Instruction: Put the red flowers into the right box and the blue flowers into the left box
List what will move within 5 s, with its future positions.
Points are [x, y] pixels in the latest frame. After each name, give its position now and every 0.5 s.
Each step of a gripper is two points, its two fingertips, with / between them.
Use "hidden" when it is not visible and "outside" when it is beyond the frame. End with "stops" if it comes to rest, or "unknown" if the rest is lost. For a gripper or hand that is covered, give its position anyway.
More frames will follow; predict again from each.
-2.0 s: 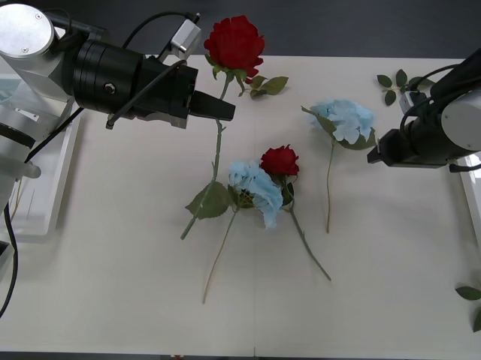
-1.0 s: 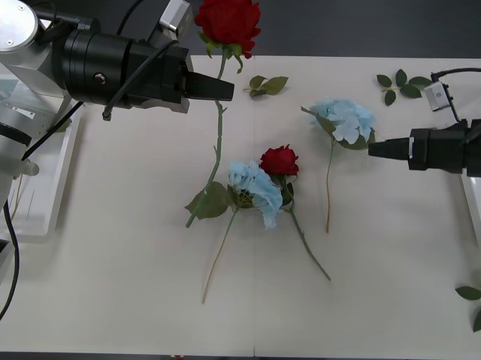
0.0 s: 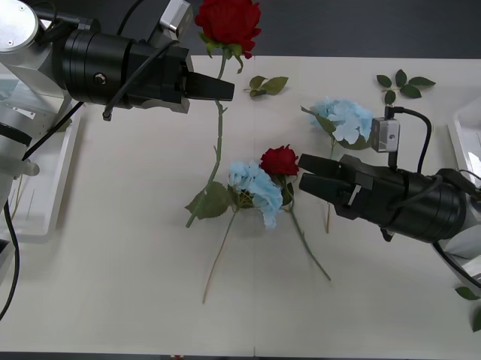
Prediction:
large red rose: [222, 100] [222, 100] [222, 100] [222, 100] [223, 101] [225, 103] [255, 102] [333, 109] [429, 108] [473, 94] hidden
robot's left gripper: [232, 91]/[232, 91] [232, 91]/[232, 91] [232, 91]/[232, 91] [232, 91]/[232, 91] [232, 91]/[232, 91] [233, 86]/[231, 96] [234, 84]/[231, 98] [227, 102]/[221, 113] [185, 148]/[167, 133] [192, 207]/[165, 183] [204, 248]/[172, 221]
robot's right gripper: [299, 177]/[297, 159] [234, 188]/[238, 183] [205, 157]/[211, 167] [199, 150]/[204, 163] [201, 157]/[201, 157] [202, 155]/[202, 155] [219, 150]/[219, 151] [344, 154]/[345, 155] [463, 159]/[464, 159] outside outside

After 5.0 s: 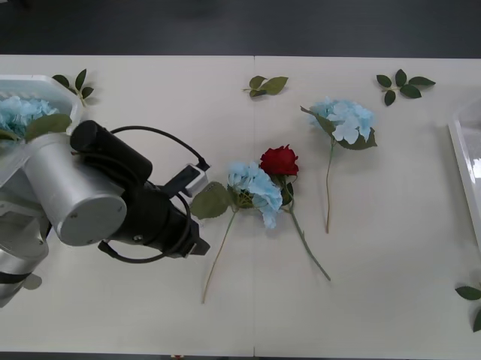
blue hydrangea: [234, 219] [234, 219] [234, 219] [234, 219] [237, 218] [224, 201] [178, 158] [103, 114] [27, 77] [5, 61] [3, 99]
blue hydrangea: [337, 153] [337, 153] [337, 153] [337, 153] [337, 153] [337, 153] [337, 153] [334, 153] [335, 149] [351, 110] [333, 71]
robot's left gripper: [204, 248]/[172, 221] [225, 256]/[190, 231] [240, 250]/[207, 227] [247, 251]/[214, 230] [234, 238]/[229, 235] [221, 228]/[221, 227] [179, 186]/[179, 186] [89, 137]/[89, 137] outside outside outside
robot's right gripper: outside outside outside [465, 171]/outside [384, 156]/[425, 155] [325, 154]/[362, 155] [313, 161]/[347, 164] [317, 157]/[339, 159] [321, 157]/[321, 158] [352, 121]/[352, 121] [331, 83]/[332, 83]

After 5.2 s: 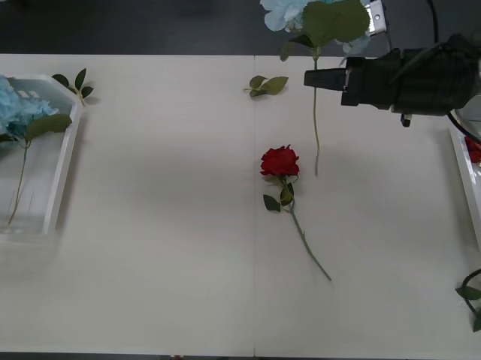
blue hydrangea: [5, 124] [9, 133] stops
blue hydrangea: [316, 61] [243, 54] [183, 73] [176, 75] [178, 73] [179, 71] [179, 70] [179, 71] [174, 62] [104, 44] hidden
robot's left gripper: outside outside outside outside [72, 158]/[91, 134] [154, 173]/[169, 149] [185, 176]/[192, 164] [192, 174]/[192, 174] [192, 171]/[192, 171] [140, 139]/[141, 139] outside
robot's right gripper: [304, 76]/[304, 76] [222, 69]/[222, 69] [166, 87]/[166, 87] [163, 89]/[164, 89] [165, 83]/[165, 83] [165, 82]/[165, 82] [164, 81]/[165, 81] [164, 80]/[165, 79] [156, 82]/[174, 79] [164, 71]/[185, 69] [228, 129]/[240, 111]

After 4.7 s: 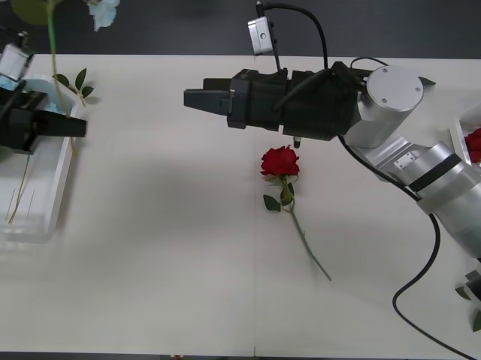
blue hydrangea: [59, 34] hidden hidden [3, 72] [8, 104] [13, 135] stops
red rose with leaves: [291, 204] [291, 204] [291, 204] [291, 204] [291, 204] [291, 204] [290, 204] [289, 204] [292, 200] [327, 175] [470, 124]
robot's left gripper: [88, 129]/[88, 129] outside outside outside outside outside outside outside [37, 181]/[53, 142] [88, 190]/[101, 154] [135, 190]/[146, 152]
robot's right gripper: [183, 91]/[200, 82] [246, 145]/[260, 127] [291, 184]/[313, 165] [296, 193]/[321, 172] [289, 198]/[315, 178] [292, 207]/[318, 189] [281, 207]/[307, 190] [282, 202]/[299, 191] [289, 194]/[289, 194] [327, 169]/[327, 169] outside

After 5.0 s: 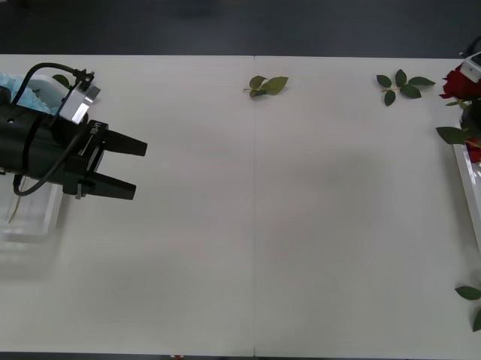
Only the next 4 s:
robot's left gripper: [135, 190]/[146, 152] [155, 189]/[165, 148] stops
robot's right gripper: outside outside outside outside outside [457, 114]/outside [387, 126]/[384, 97] [314, 167]/[306, 125] [301, 165]/[293, 123]

